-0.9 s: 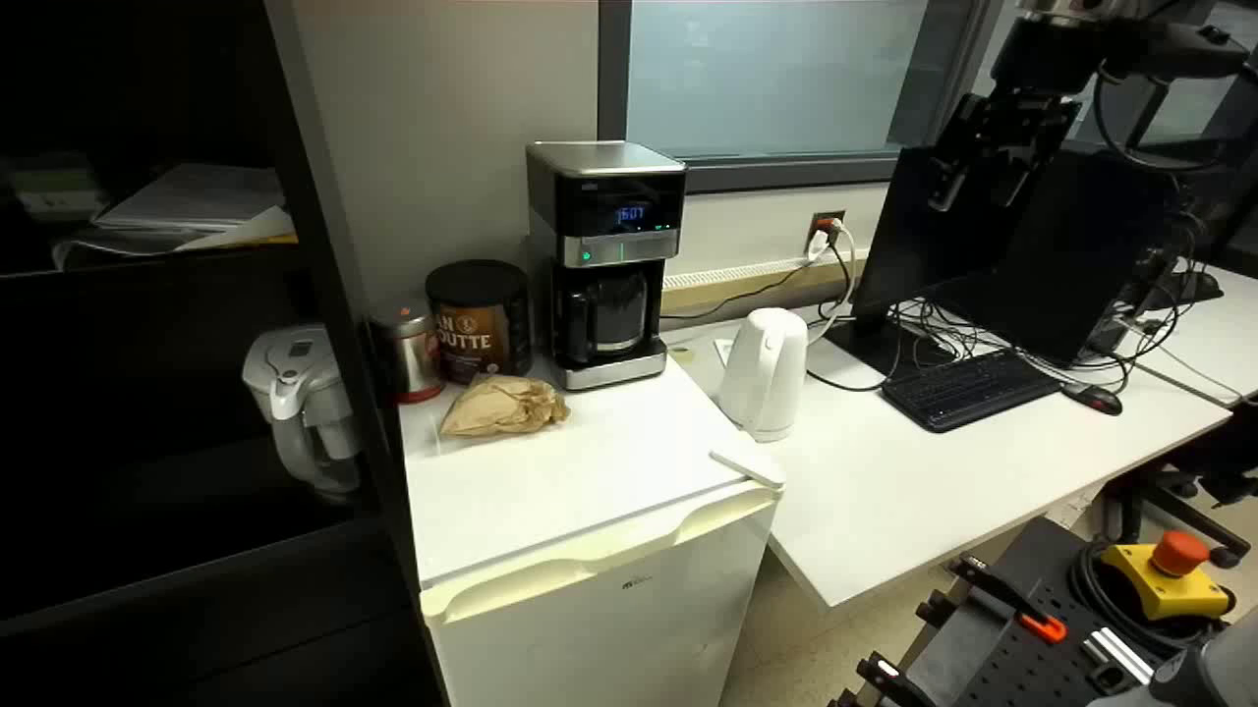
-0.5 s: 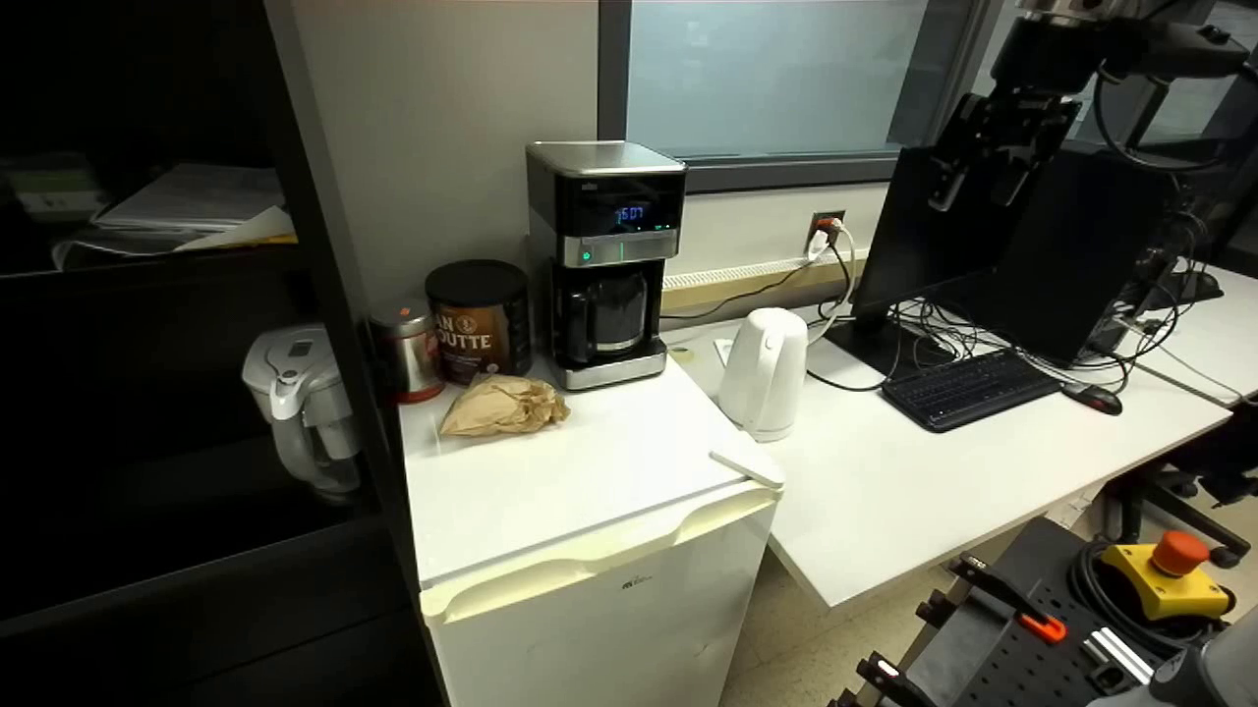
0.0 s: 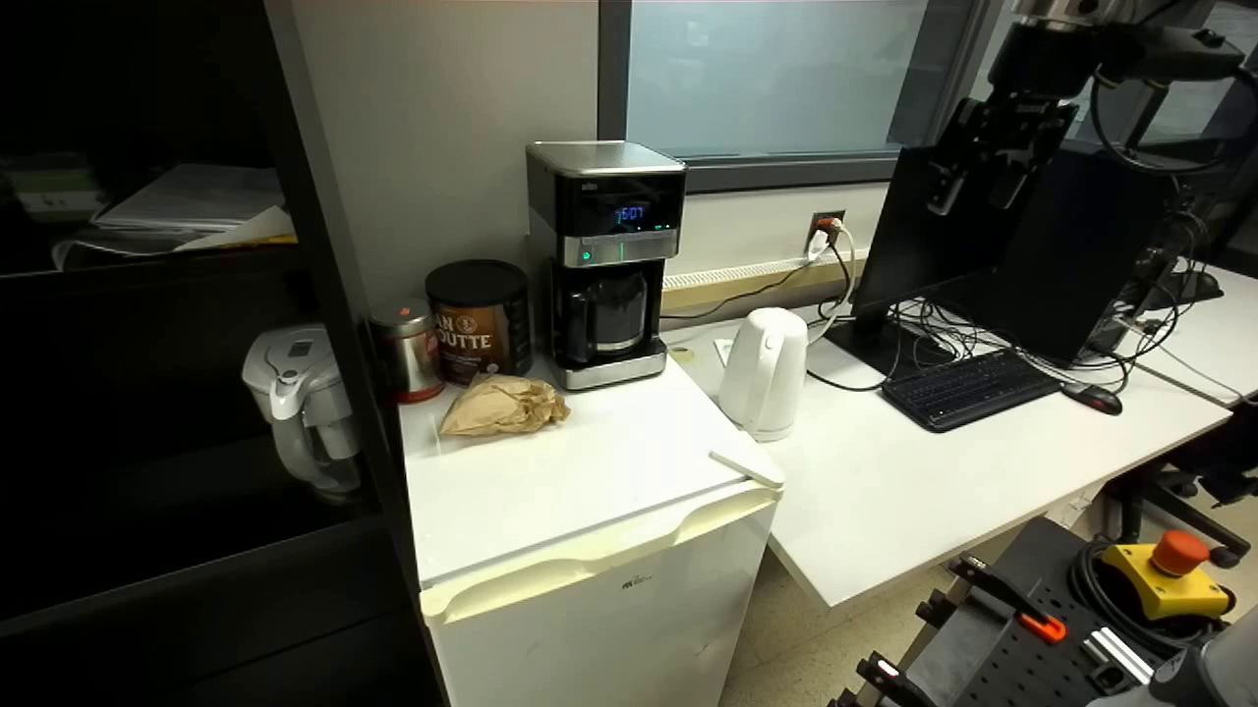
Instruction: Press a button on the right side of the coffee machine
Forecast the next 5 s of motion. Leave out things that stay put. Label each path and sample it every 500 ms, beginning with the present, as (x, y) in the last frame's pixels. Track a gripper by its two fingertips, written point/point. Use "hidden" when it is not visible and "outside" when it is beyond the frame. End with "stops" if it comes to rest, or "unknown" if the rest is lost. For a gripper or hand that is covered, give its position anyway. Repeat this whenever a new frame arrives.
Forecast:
gripper: (997, 204)/(940, 211) (957, 224)/(918, 249) (892, 236)/(876, 270) (815, 243)/(814, 254) (742, 249)/(742, 250) (699, 249)/(699, 250) (678, 244)/(678, 244) (667, 237)/(667, 238) (667, 237)/(667, 238) (664, 258)/(664, 258) (672, 280)/(672, 280)

